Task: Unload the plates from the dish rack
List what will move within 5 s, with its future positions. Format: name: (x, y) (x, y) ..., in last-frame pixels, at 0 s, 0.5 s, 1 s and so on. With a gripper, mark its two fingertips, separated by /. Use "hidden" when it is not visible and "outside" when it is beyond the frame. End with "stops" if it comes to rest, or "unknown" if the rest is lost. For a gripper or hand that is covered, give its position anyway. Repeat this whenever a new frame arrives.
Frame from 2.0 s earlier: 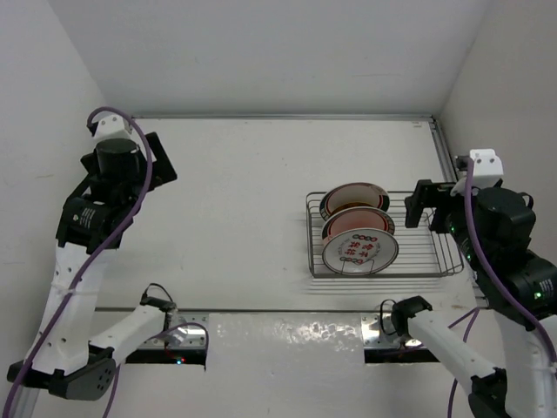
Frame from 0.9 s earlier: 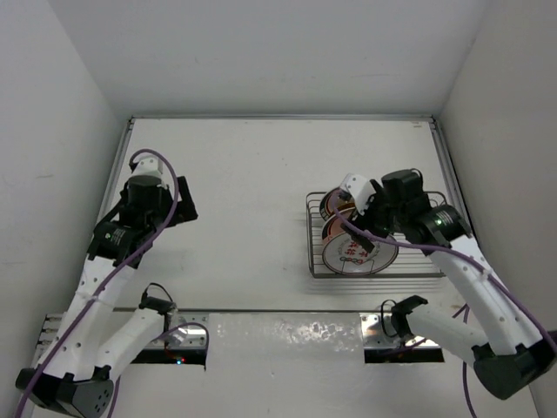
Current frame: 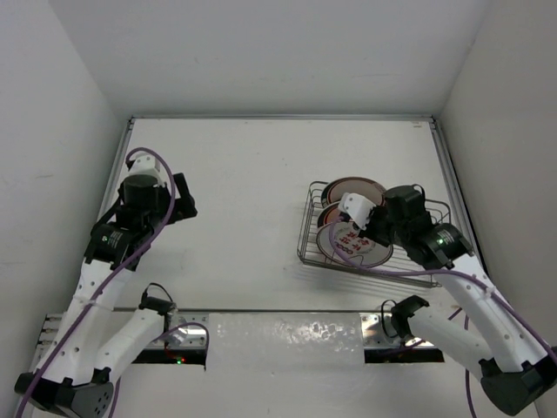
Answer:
white plate with red characters: (354, 245) (323, 198) (281, 177) (244, 163) (225, 182) stops
green-rimmed white plate: (353, 224) (353, 224) (353, 224) (353, 224) (353, 224) (353, 224) (354, 220) (357, 211) (319, 190) (272, 174) (266, 158)
robot's left gripper: (156, 207)/(190, 199) (190, 175)/(219, 176) (233, 162)/(249, 172) (233, 165)/(234, 165) (209, 194)/(213, 190) (181, 210)/(201, 190) (160, 182)/(187, 166) (168, 188)/(195, 174) (199, 161)/(220, 159) (228, 153)/(245, 156) (238, 155)/(238, 155)
robot's right gripper: (367, 223)/(368, 223) (363, 173)/(363, 173) (309, 169)/(309, 169) (302, 162)/(327, 154) (353, 204)/(377, 185) (363, 211)/(373, 196) (360, 203)/(361, 201) (369, 195)/(369, 195) (364, 151)/(364, 151) (306, 160)/(306, 160) (302, 148)/(304, 148)

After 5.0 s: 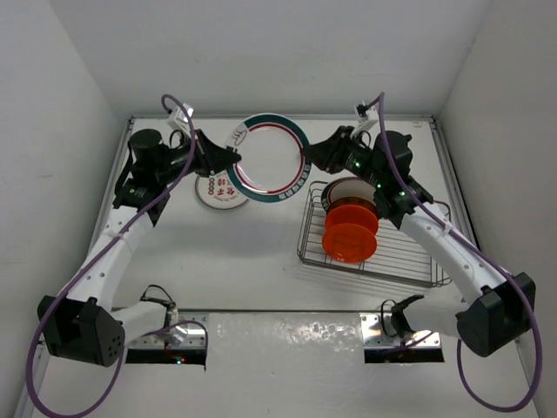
green-rimmed white plate: (268, 158) (224, 164) (228, 179) stops
green-rimmed white plate: (355, 199) (355, 199) (355, 199) (355, 199) (355, 198) (359, 175) (322, 132) (280, 141) (262, 148) (231, 175) (230, 180)
robot's left gripper: (238, 155)/(238, 155) (202, 171)/(202, 171) (193, 198)/(213, 180) (184, 182)/(210, 169) (189, 183)/(216, 175) (189, 183)/(216, 174) (231, 142)/(250, 147) (224, 150)/(246, 153) (233, 156)/(233, 156) (207, 189)/(211, 186) (205, 192)/(227, 177)
robot's right gripper: (301, 148)/(304, 148) (326, 164)/(358, 159) (355, 189)/(386, 171) (361, 191)/(371, 175) (363, 175)/(363, 175) (374, 159)/(374, 159) (354, 123)/(354, 123) (306, 145)/(306, 145) (298, 149)/(321, 152) (348, 175)/(381, 170) (349, 223)/(374, 202)

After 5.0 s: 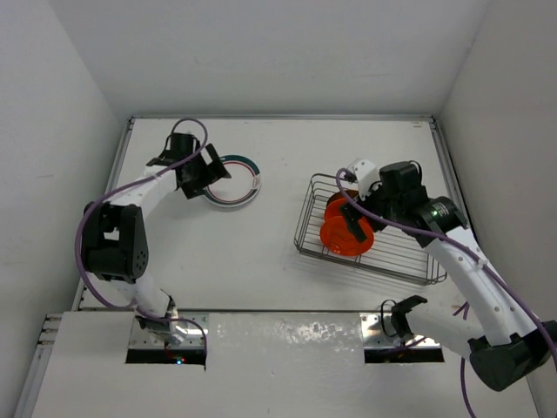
small orange plate: (346, 235) (346, 235) (345, 229) (337, 186) (277, 172) (255, 214) (249, 242) stops
small orange plate: (350, 217) (350, 216) (351, 216) (351, 216) (351, 216) (351, 216) (351, 216) (351, 216) (351, 215) (351, 199) (296, 172)
robot's left gripper: (206, 190)/(228, 176) (194, 170)/(222, 160) (195, 183)/(223, 176) (220, 166)/(242, 164) (246, 159)/(258, 163) (240, 195)/(241, 195) (225, 249)/(244, 242) (212, 227)/(237, 220) (207, 226)/(234, 220) (209, 213)/(236, 208) (235, 165)/(257, 170)
robot's right gripper: (349, 226)/(374, 205) (354, 225)/(364, 213) (355, 215)/(356, 213) (362, 170)/(362, 170) (304, 166)/(304, 166) (305, 177)/(330, 165) (343, 206)/(363, 183) (353, 199)/(358, 191) (355, 197)/(355, 197) (361, 183)/(361, 183) (324, 156)/(324, 156)

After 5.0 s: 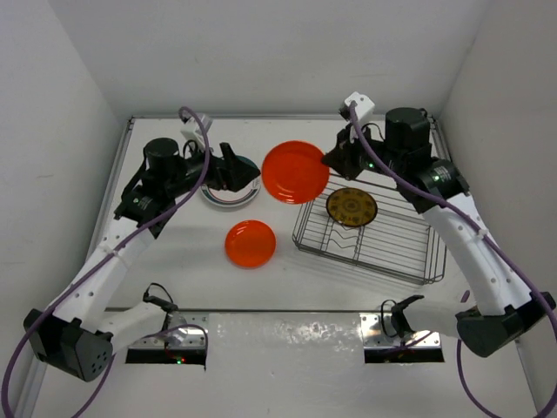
small orange plate: (295, 172) (274, 175) (260, 213) (251, 241) stops
yellow patterned plate: (352, 207) (352, 207) (352, 207) (352, 207) (352, 207) (355, 187) (309, 189) (272, 192) (256, 199) (253, 217) (251, 235)
robot's left gripper: (235, 165)/(257, 170) (253, 179)/(253, 179) (232, 241)/(234, 240) (214, 234)/(239, 228) (197, 206)/(227, 207) (204, 207)/(232, 208) (238, 165)/(258, 175) (259, 191)/(259, 191) (237, 213)/(237, 213) (220, 248)/(243, 241) (178, 196)/(210, 188)
robot's right gripper: (323, 156)/(323, 156) (290, 165)/(306, 156) (332, 182)/(361, 166) (358, 188)/(374, 170) (358, 187)/(358, 187) (375, 164)/(375, 164) (325, 174)/(325, 174) (301, 171)/(301, 171) (311, 181)/(337, 172) (327, 197)/(355, 186) (370, 212)/(406, 204)

